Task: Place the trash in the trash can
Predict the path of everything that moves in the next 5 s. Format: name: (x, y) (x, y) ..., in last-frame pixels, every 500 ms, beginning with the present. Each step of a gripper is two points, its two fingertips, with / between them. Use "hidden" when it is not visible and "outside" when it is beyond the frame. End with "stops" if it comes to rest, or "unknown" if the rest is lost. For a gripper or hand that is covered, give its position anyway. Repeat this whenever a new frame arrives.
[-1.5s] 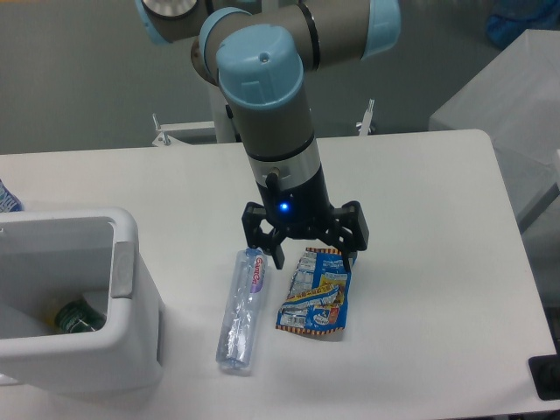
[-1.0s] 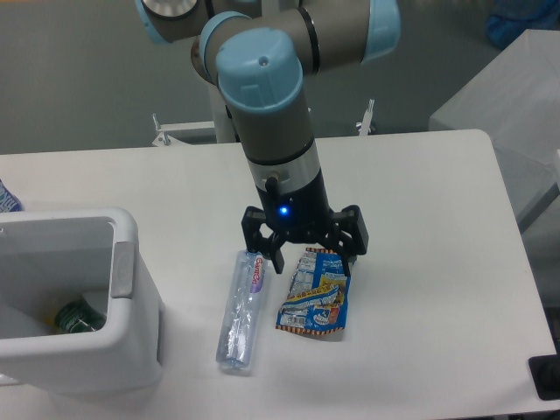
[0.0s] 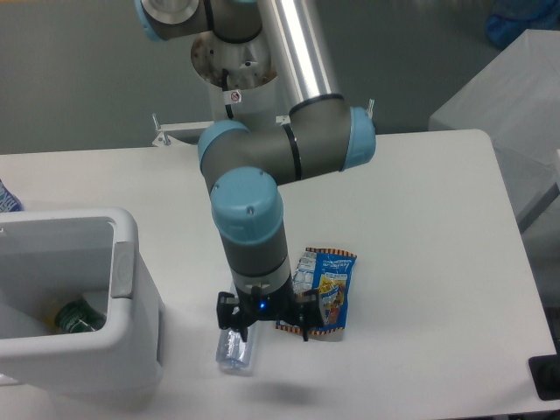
clear plastic bottle: (243, 310) (243, 310) (243, 310) (243, 310) (243, 310) (243, 310) (244, 310) (248, 311) (282, 333) (272, 335) (201, 314)
gripper: (304, 339)/(248, 341) (279, 332)/(228, 331) (266, 336)/(216, 334) (259, 348)/(211, 345) (259, 351)/(210, 349) (255, 352)/(219, 350) (254, 352)/(224, 351) (259, 353)/(229, 352) (311, 381)/(272, 384) (352, 390)/(304, 400) (280, 357)/(226, 366)

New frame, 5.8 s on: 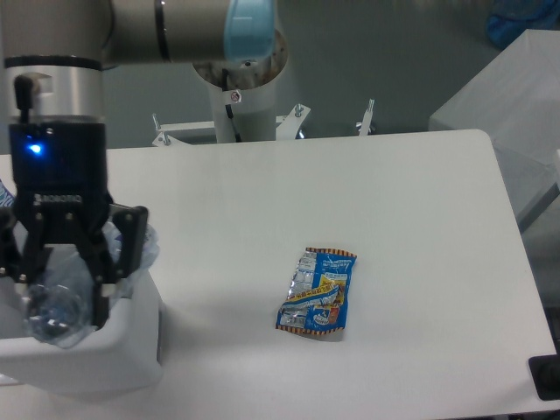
clear plastic bottle: (90, 281) (72, 285) (53, 290) (40, 295) (50, 304) (61, 314) stops
gripper: (97, 322)/(37, 322) (42, 311)/outside (9, 328)/outside (7, 352)/outside (42, 322)/outside (203, 296)/(126, 303) (337, 290)/(278, 306) (368, 312)/(317, 307) (376, 331)/(328, 318) (365, 333)/(319, 318) (347, 332)/(322, 324)

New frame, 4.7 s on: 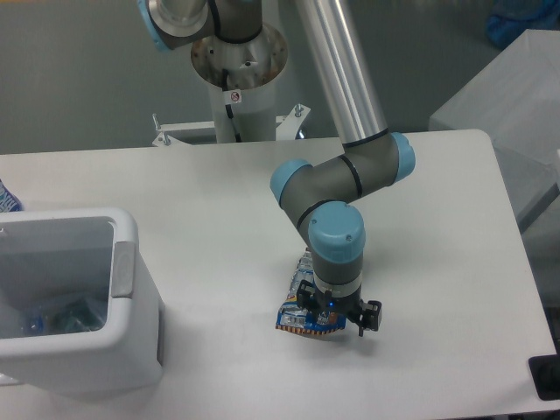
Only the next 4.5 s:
blue snack wrapper: (317, 292) (311, 295) (306, 309) (294, 347) (189, 326) (77, 283) (40, 264) (42, 285) (52, 295) (58, 291)
gripper: (363, 332)/(320, 319) (339, 330)/(329, 326) (335, 324)/(335, 324) (327, 333)/(327, 333) (232, 296)/(231, 296) (79, 214)/(77, 213) (44, 255)/(42, 254) (32, 265)/(26, 262) (79, 274)/(15, 238) (282, 280)/(217, 271)

